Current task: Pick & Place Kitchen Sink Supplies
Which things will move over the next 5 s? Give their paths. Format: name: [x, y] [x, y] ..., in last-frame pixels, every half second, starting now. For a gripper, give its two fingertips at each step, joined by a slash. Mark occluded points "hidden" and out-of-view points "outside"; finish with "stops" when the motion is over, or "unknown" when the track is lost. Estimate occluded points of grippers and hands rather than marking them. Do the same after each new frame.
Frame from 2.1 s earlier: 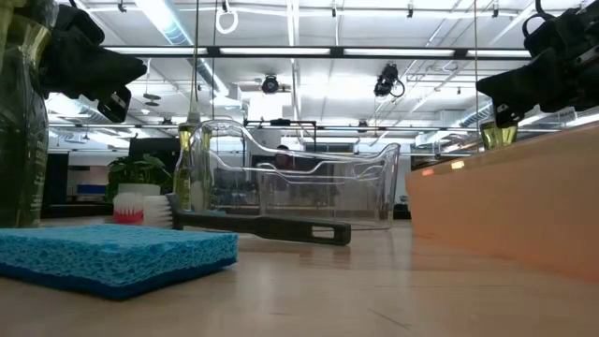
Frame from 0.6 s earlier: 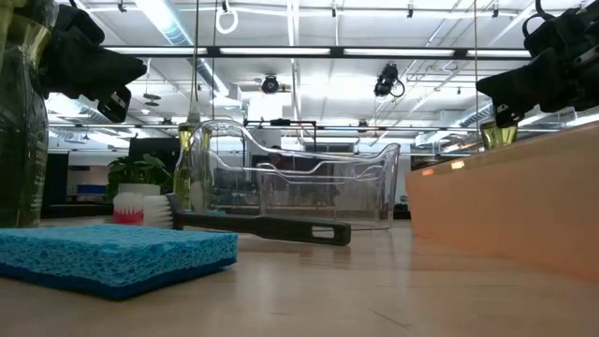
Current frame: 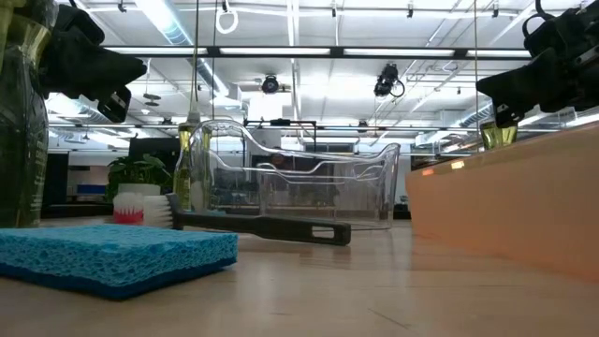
robot's left gripper: [144, 70]/[141, 66] [144, 70]/[141, 66] [144, 70]/[141, 66] [144, 70]/[141, 66] [144, 70]/[141, 66] [144, 70]/[141, 66] [144, 70]/[141, 66] [144, 70]/[141, 66] [144, 70]/[141, 66] [140, 27]/[136, 23] outside
robot's right gripper: [479, 86]/[479, 86] [479, 86]/[479, 86] [479, 86]/[479, 86] [479, 86]/[479, 86] [479, 86]/[479, 86] [479, 86]/[479, 86] [479, 86]/[479, 86] [479, 86]/[479, 86] [482, 62]/[481, 62] [486, 18]/[486, 19] [487, 7]/[487, 7]

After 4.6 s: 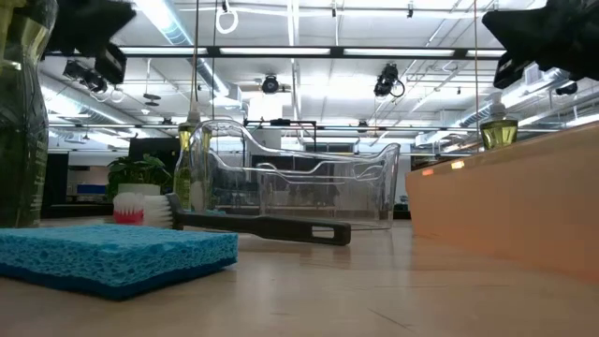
robot's left gripper: [132, 9]/[128, 3] outside outside outside stops
robot's right gripper: [486, 18]/[486, 19] [490, 2]/[489, 3] outside outside outside outside outside outside [518, 41]/[518, 41] [526, 73]/[527, 74] [517, 83]/[526, 85]

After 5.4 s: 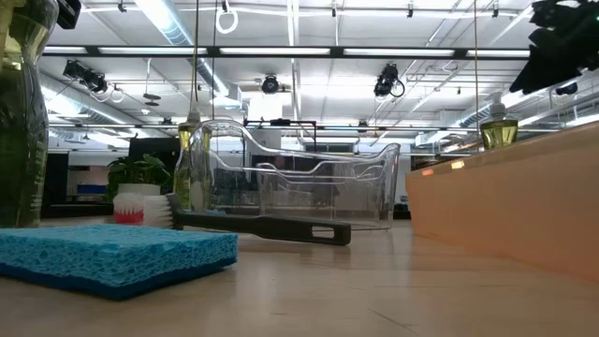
yellow soap pump bottle: [500, 165] [500, 165] [500, 165] [499, 165] [499, 165] [504, 159] [485, 132] [446, 104] [402, 81] [368, 67] [342, 62]
robot's right gripper: [509, 92]/[522, 93] [498, 95]/[515, 97] [480, 100]/[500, 103] [478, 111]/[497, 112] [483, 114]/[491, 115] [485, 111]/[493, 112] [472, 79]/[479, 81] [434, 50]/[438, 55] [394, 21]/[395, 27] outside/[360, 3] outside

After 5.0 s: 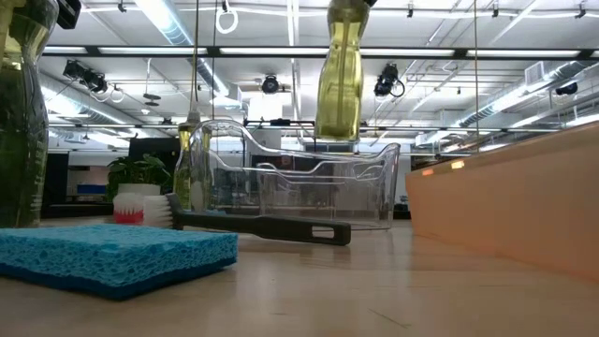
yellow soap pump bottle: [342, 62] [327, 80] [325, 107] [320, 130] [320, 145] [319, 149] stops
robot's right gripper: outside [328, 8]/[324, 15] [319, 34]/[316, 39] [314, 56]/[313, 61] [316, 74]/[315, 78] [311, 69]/[311, 76] [320, 63]/[322, 69] [372, 41]/[367, 51] [434, 19]/[411, 39] outside outside

